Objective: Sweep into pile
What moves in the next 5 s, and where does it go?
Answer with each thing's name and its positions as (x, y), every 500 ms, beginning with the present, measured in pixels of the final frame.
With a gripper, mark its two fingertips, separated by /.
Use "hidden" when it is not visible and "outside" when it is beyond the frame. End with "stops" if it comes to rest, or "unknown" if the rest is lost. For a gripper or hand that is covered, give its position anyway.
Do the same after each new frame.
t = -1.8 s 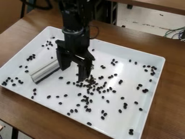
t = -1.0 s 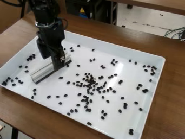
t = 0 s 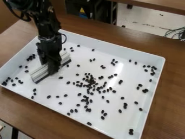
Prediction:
silver metal sweeper bar: (51, 67) (45, 57) (43, 49) (43, 47) (41, 47) (43, 46) (53, 51) (77, 62) (100, 72) (113, 78) (79, 61)
black beans: (91, 85) (91, 85) (91, 85) (91, 85) (91, 85) (91, 85) (92, 86) (96, 88) (100, 91) (104, 93) (104, 93)
black robot gripper: (45, 65)/(52, 75) (39, 57)/(48, 64) (36, 51)/(46, 56) (37, 48)/(47, 52) (35, 49)/(45, 53) (37, 47)/(46, 51) (47, 51)/(56, 56) (70, 62)/(79, 68) (93, 74)/(102, 81) (105, 79)/(114, 87) (72, 63)/(81, 70)

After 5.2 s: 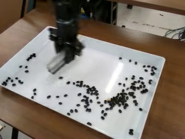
silver metal sweeper bar: (65, 55) (33, 54) (32, 53) (33, 61) (52, 69) (71, 76) (103, 83) (110, 86) (102, 83) (80, 78) (58, 72)
black beans: (104, 93) (104, 93) (104, 93) (104, 93) (105, 93) (105, 94) (108, 95) (111, 97) stops
black robot gripper: (59, 56)/(68, 63) (26, 54)/(35, 61) (25, 53)/(34, 59) (26, 60)/(35, 67) (45, 68)/(54, 75) (64, 77)/(74, 83) (97, 84)/(107, 90) (103, 88)/(114, 94) (95, 85)/(106, 91) (73, 80)/(84, 85) (51, 74)/(62, 79)

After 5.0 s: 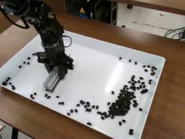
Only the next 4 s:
silver metal sweeper bar: (58, 72) (69, 83) (93, 88) (128, 94) (134, 96) (116, 95) (96, 85) (94, 85) (93, 84)
black beans: (112, 97) (112, 97) (113, 98) (121, 103) (124, 105) (122, 105) stops
black robot gripper: (51, 74)/(62, 79) (62, 86)/(73, 91) (87, 90)/(98, 96) (121, 97)/(133, 103) (126, 99)/(139, 105) (109, 98)/(121, 104) (88, 88)/(100, 94) (83, 85)/(99, 92) (69, 77)/(90, 85)

